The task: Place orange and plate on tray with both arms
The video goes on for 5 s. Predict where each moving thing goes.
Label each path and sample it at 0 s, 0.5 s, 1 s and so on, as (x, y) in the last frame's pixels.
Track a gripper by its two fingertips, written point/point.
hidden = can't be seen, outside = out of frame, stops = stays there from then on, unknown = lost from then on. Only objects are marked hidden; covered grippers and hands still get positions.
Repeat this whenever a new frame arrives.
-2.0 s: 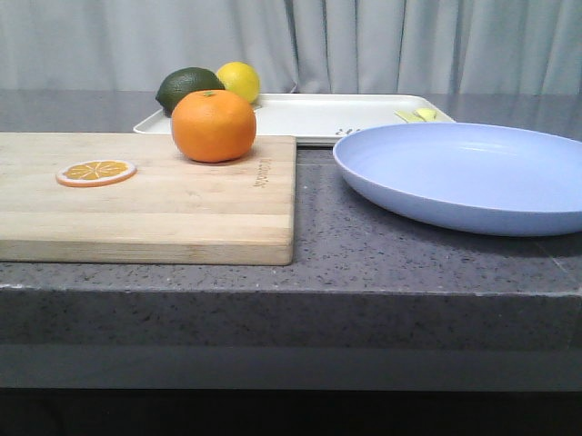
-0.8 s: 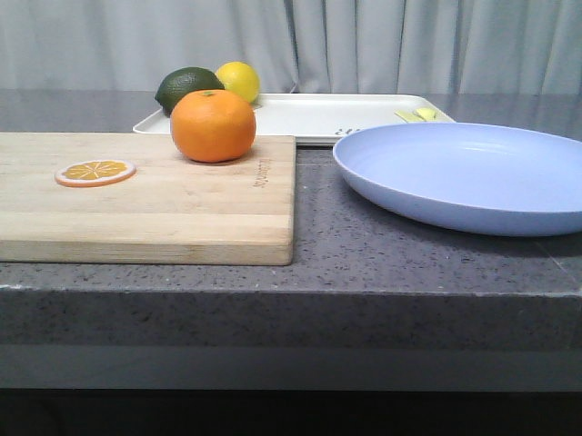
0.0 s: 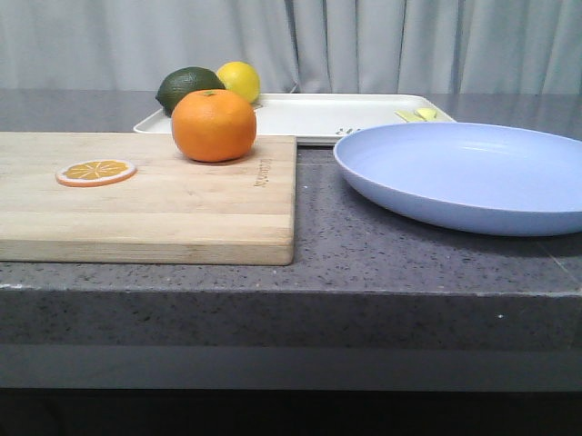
whole orange: (214, 125) (214, 125) (214, 125) (214, 125) (215, 125) (216, 125) (383, 116) (469, 138) (468, 150) (474, 150) (474, 150)
left gripper: outside outside (89, 24)/(190, 35) (110, 47)/(207, 62) (145, 85)/(234, 108) (179, 123)/(262, 153) (348, 116)/(436, 147) (429, 136)/(523, 169) (425, 111)/(528, 138) (429, 5)/(560, 5) outside

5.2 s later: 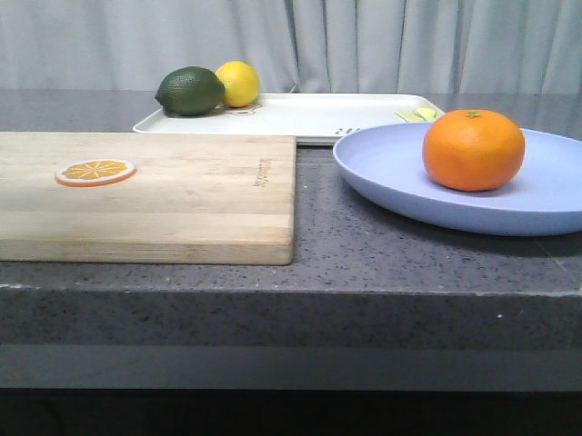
whole orange: (474, 150) (474, 150) (474, 150) (474, 150) (472, 149) (468, 147) (478, 130) (465, 111) (413, 75) (368, 82) (325, 89)
light blue plate: (489, 179) (489, 179) (489, 179) (489, 179) (488, 178) (485, 176) (491, 159) (477, 140) (424, 100) (375, 102) (327, 104)
right gripper: outside outside outside outside (574, 133)/(580, 144) outside outside outside (529, 106)/(544, 121) (465, 105)/(477, 117) (403, 104)/(411, 114)

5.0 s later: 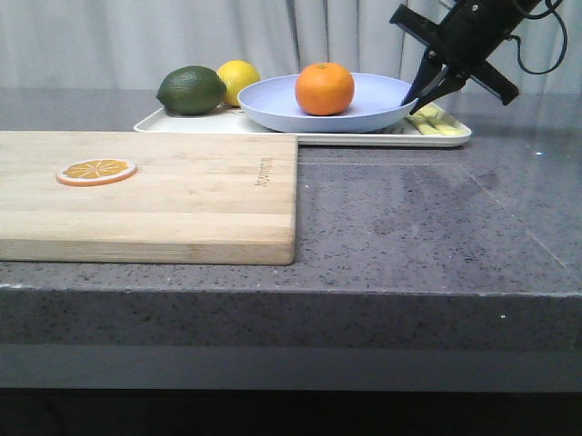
right gripper: (403, 104)/(411, 114) (393, 98)/(419, 117) (386, 93)/(425, 119) outside outside outside outside outside outside outside outside

